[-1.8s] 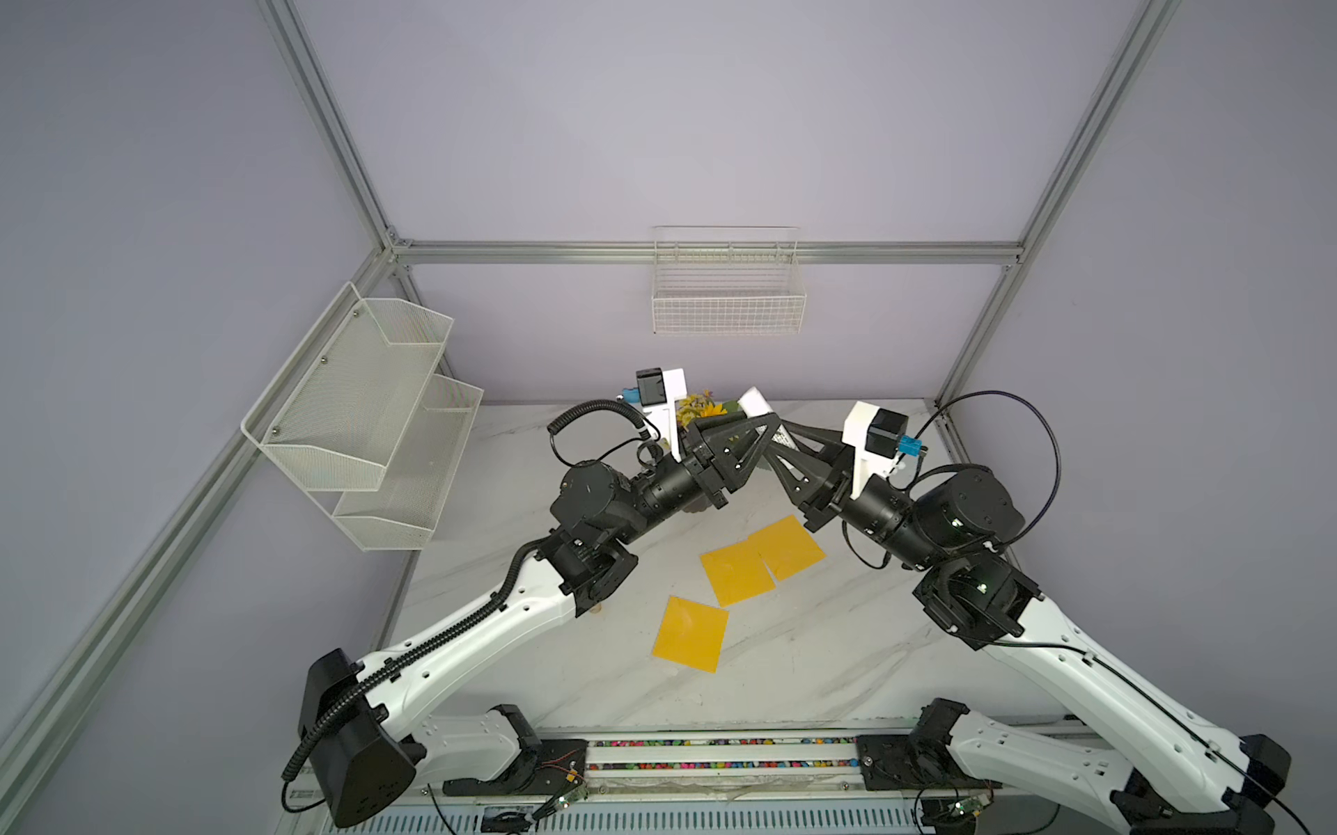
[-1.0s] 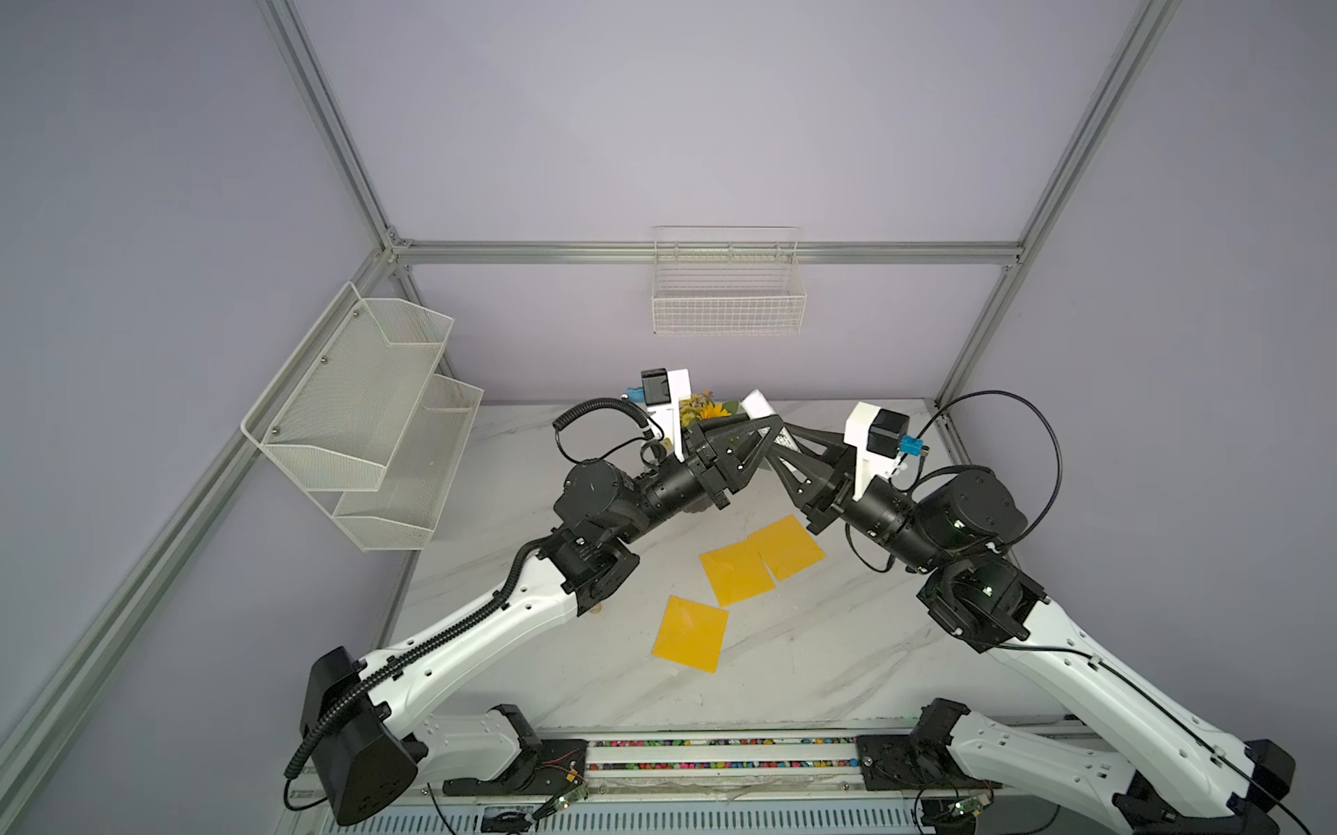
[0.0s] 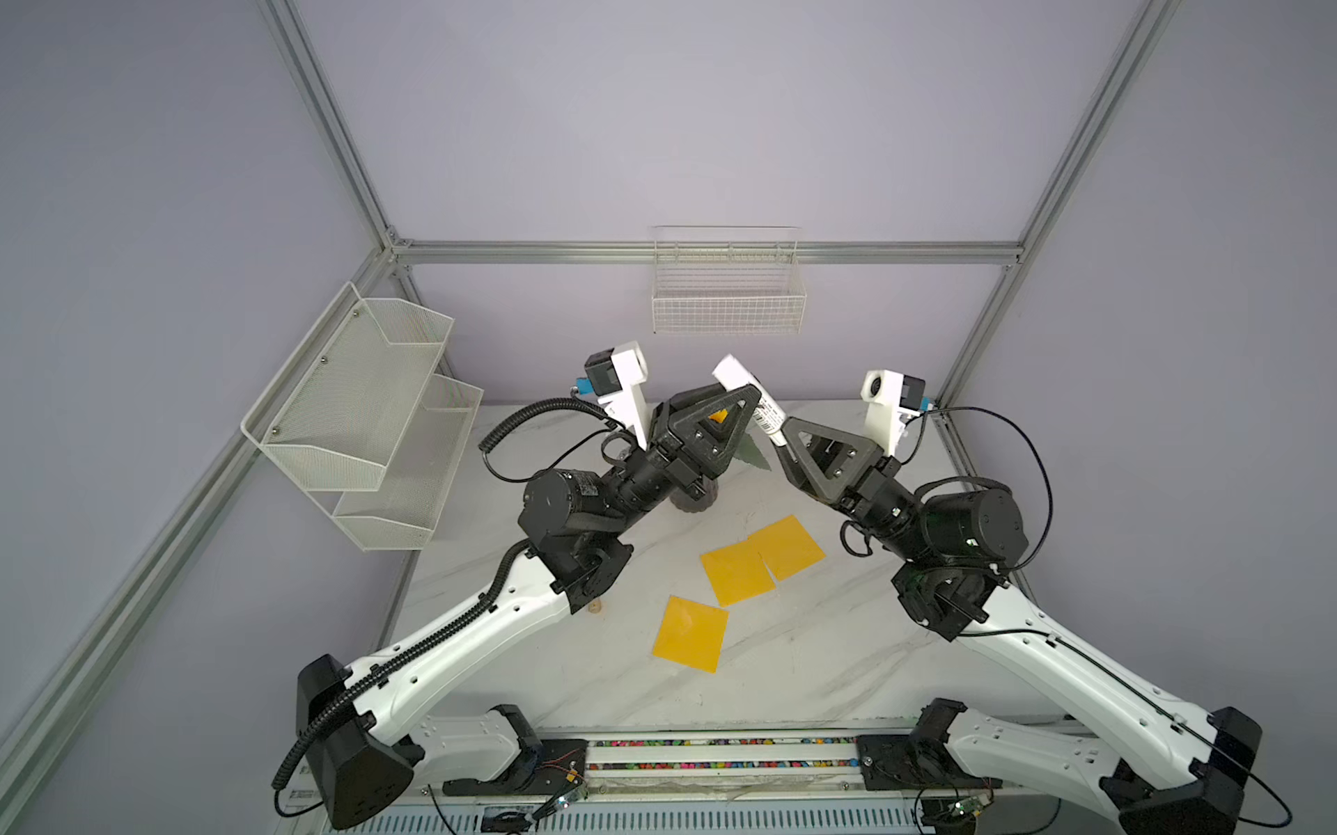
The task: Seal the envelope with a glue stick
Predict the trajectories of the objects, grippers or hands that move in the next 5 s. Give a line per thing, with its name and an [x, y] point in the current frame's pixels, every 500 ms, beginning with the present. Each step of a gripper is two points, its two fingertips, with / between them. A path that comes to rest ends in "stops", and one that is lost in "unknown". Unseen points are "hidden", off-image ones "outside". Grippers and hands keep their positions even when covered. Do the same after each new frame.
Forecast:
robot's right gripper: [785, 425]/[767, 421] [785, 430]/[771, 428] [777, 424]/[768, 422] [782, 420]/[786, 407] [781, 459]/[811, 417] [804, 415]/[789, 410] [800, 418]/[779, 422] [774, 429]/[756, 434] [778, 425]/[761, 429] [776, 426]/[763, 429] [775, 421]/[777, 412]

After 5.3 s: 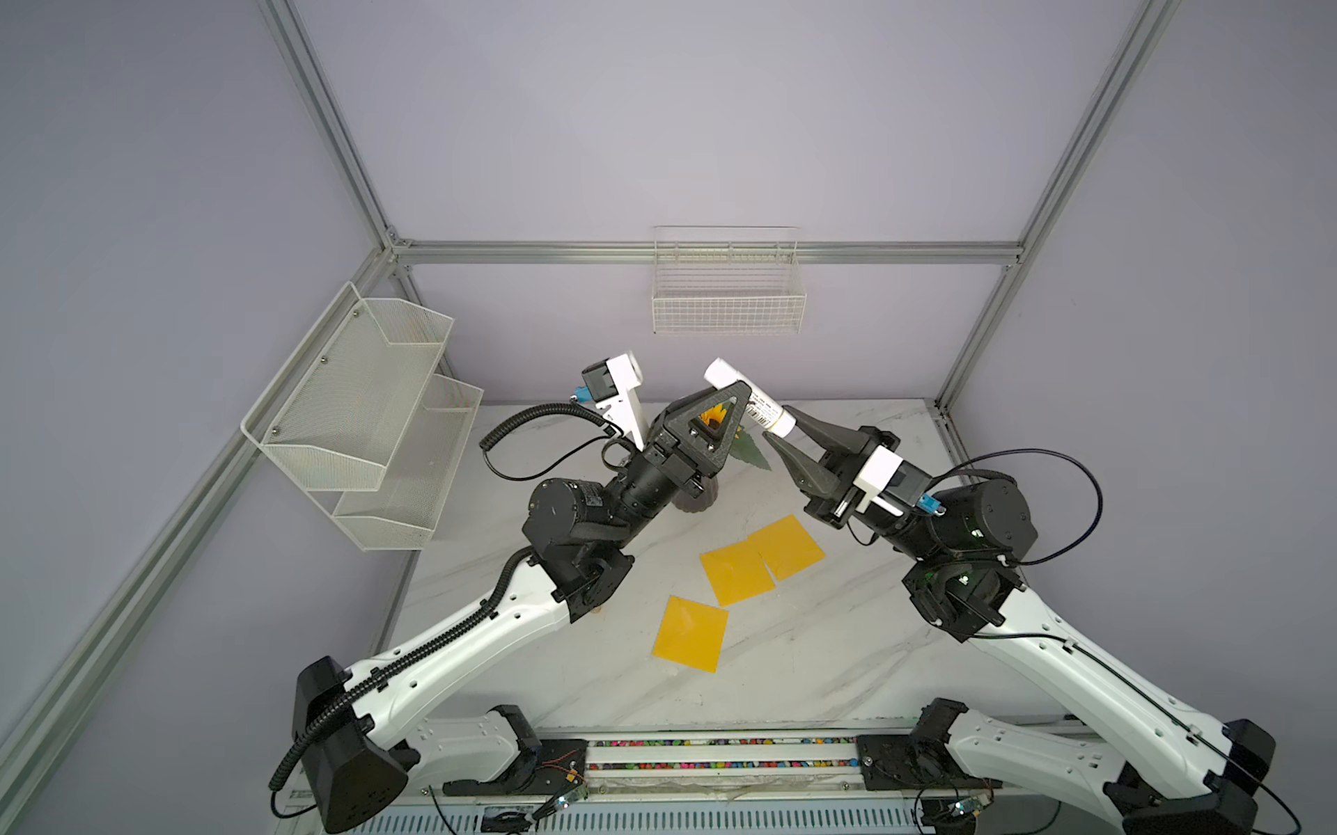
robot's right gripper: [765, 438]/[778, 417] [814, 428]/[825, 402] [789, 414]/[769, 422] [778, 415]/[766, 420] [775, 435]/[783, 416] [801, 441]/[821, 405] [828, 419]/[807, 418] [796, 428]/[780, 435] [791, 424]/[781, 428] [781, 429]/[790, 414] [784, 453]/[806, 418]

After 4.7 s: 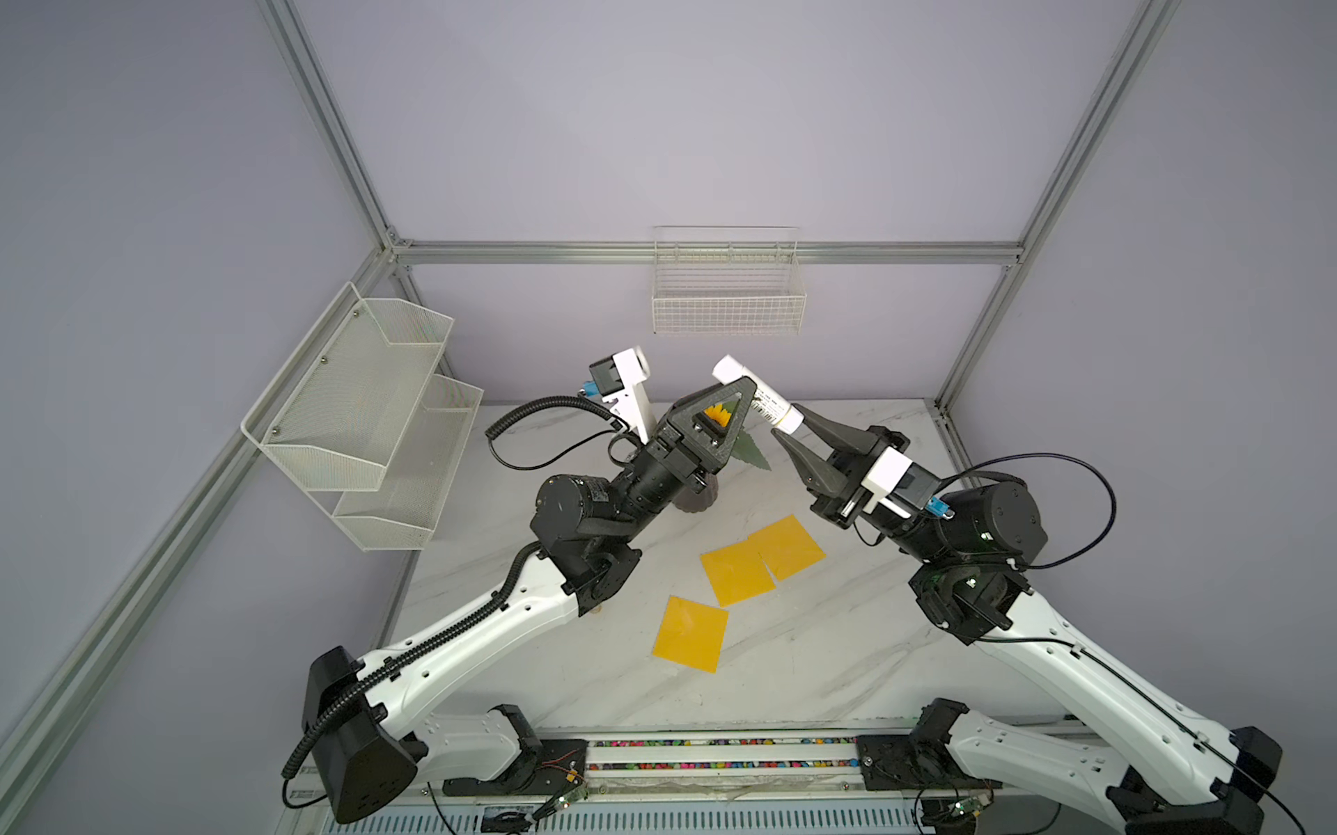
white glue stick: [758, 395] [765, 399] [769, 401] [765, 397] [775, 400] [781, 421] [779, 439] [782, 450] stops
robot's left gripper: [752, 377]/[752, 381] [759, 381]/[760, 386] [765, 383]/[767, 387] [764, 381]/[766, 385] [753, 401]/[761, 406] [696, 459]/[725, 459] [639, 513]/[674, 511] [621, 520]/[652, 517] [620, 532]/[640, 530] stops
robot's right gripper: [772, 435]/[786, 415] [805, 447]/[816, 419] [802, 409]/[781, 416] [783, 401]/[772, 407] [791, 405]/[785, 410] [788, 425]/[791, 429] [781, 441]/[786, 445] [784, 448]/[790, 451] stops

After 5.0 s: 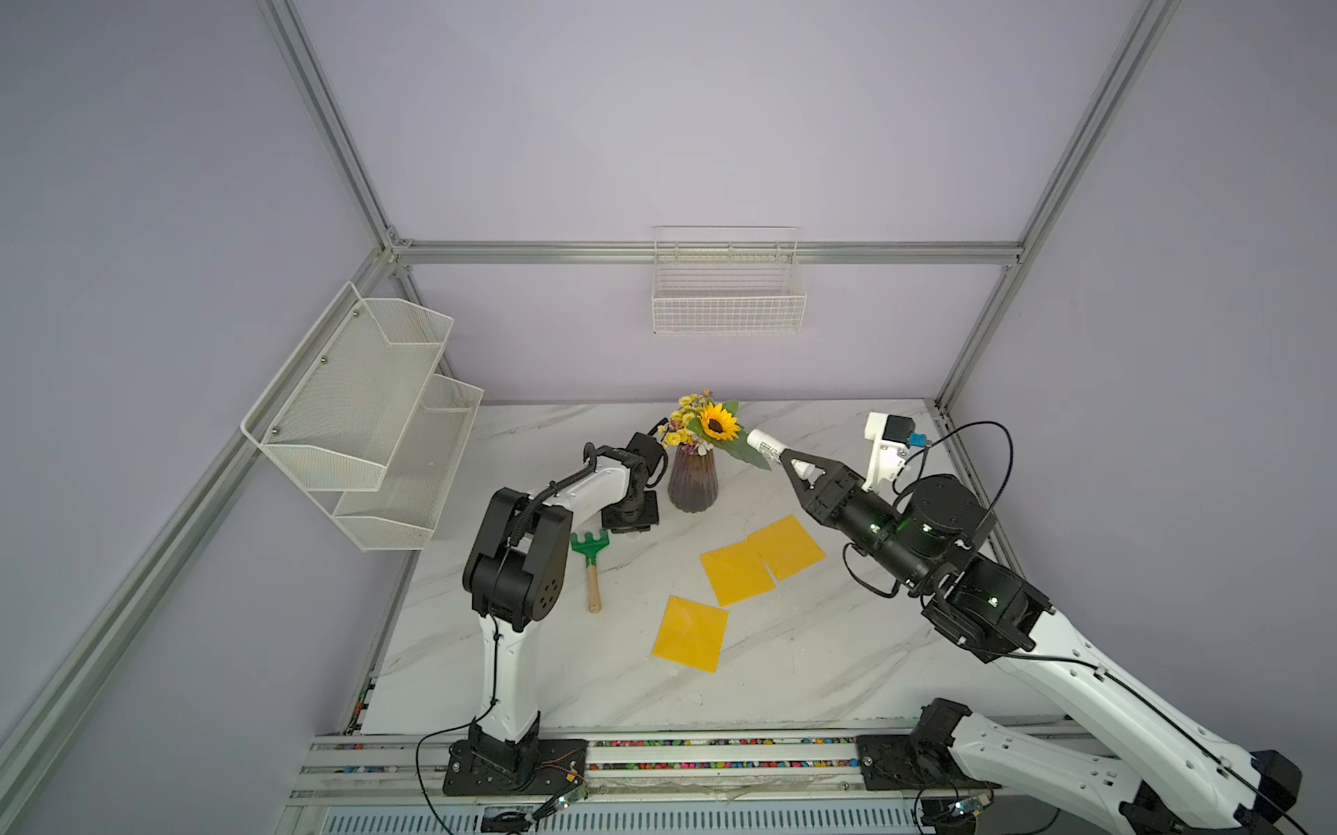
white glue stick: [783, 455] [781, 451] [785, 442] [800, 446] [785, 463] [784, 470] [788, 475] [791, 488] stops
translucent glue cap: hidden hidden [702, 443] [707, 452] [704, 455] [711, 457] [719, 461] [726, 471] [735, 482] stops
robot's left gripper: [627, 529]/[639, 528] [634, 502]/[646, 501] [687, 443]/[695, 445] [710, 441]/[709, 456] [704, 443]/[701, 462] [715, 444]/[712, 463] [722, 450]/[717, 469] [730, 462]/[726, 482] [738, 469]/[734, 488] [758, 473]/[755, 492] [768, 463]/[766, 481]
robot's right gripper: [784, 455]/[791, 458] [782, 449]/[789, 452] [785, 446]/[793, 442] [814, 458]/[814, 442] [801, 479]/[797, 459] [796, 484]/[791, 464] [799, 487]/[795, 467] [800, 498]/[798, 478] stops

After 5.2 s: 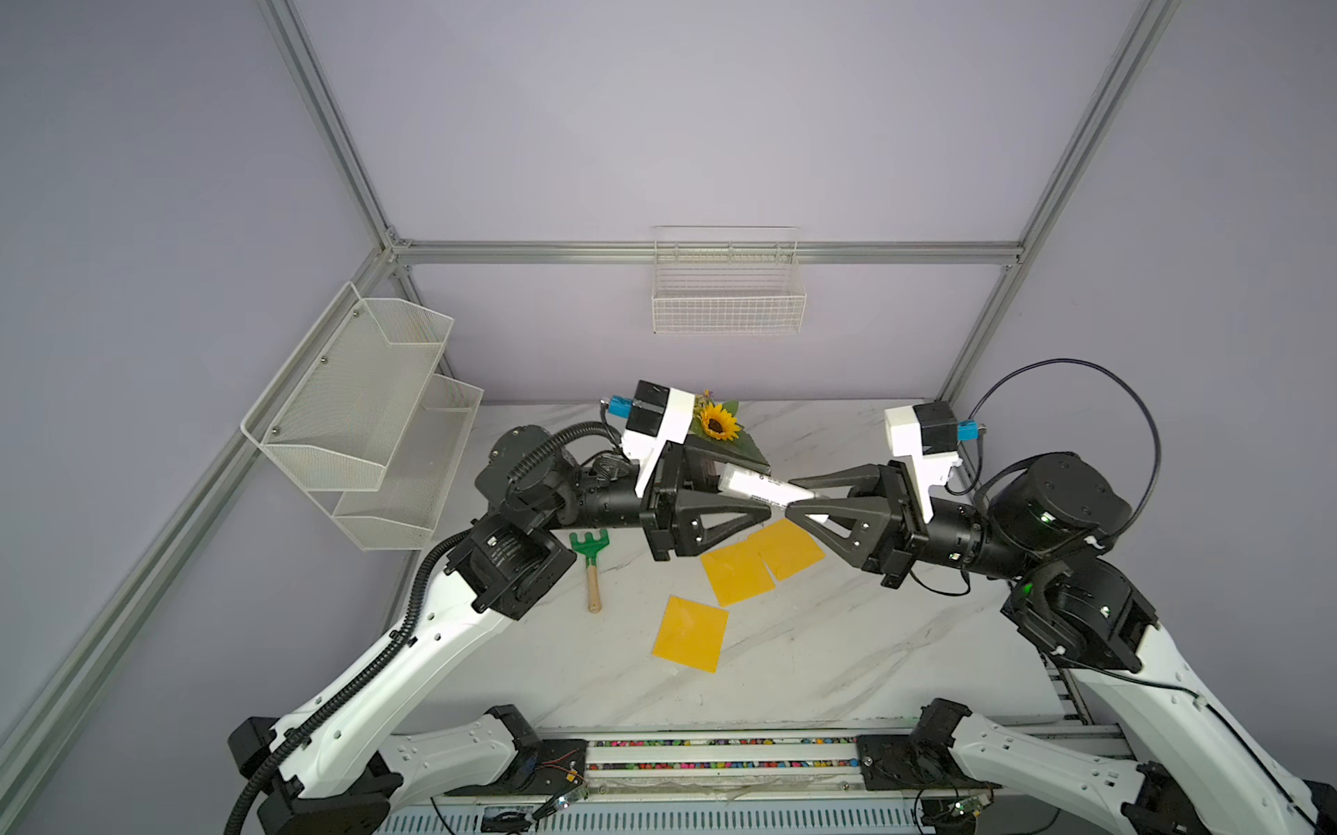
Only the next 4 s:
white glue stick: [781, 495] [725, 517] [691, 572] [672, 579] [662, 577] stops
translucent glue cap: [735, 480] [695, 507] [672, 567] hidden hidden hidden [643, 568] stops
robot's left gripper: [767, 471]/[767, 509] [692, 491]/[717, 532] [651, 506]/[682, 534] [647, 515]/[679, 535] [617, 511]/[661, 520] [548, 516]/[608, 513] [507, 538]/[560, 534] [506, 517]/[558, 512] [512, 511]/[563, 509]
robot's right gripper: [784, 504]/[784, 487] [738, 527]/[742, 514] [686, 581]/[693, 572] [662, 582]/[669, 573] [671, 553]/[686, 538] [756, 491]/[802, 475] [846, 506]/[898, 507] stops

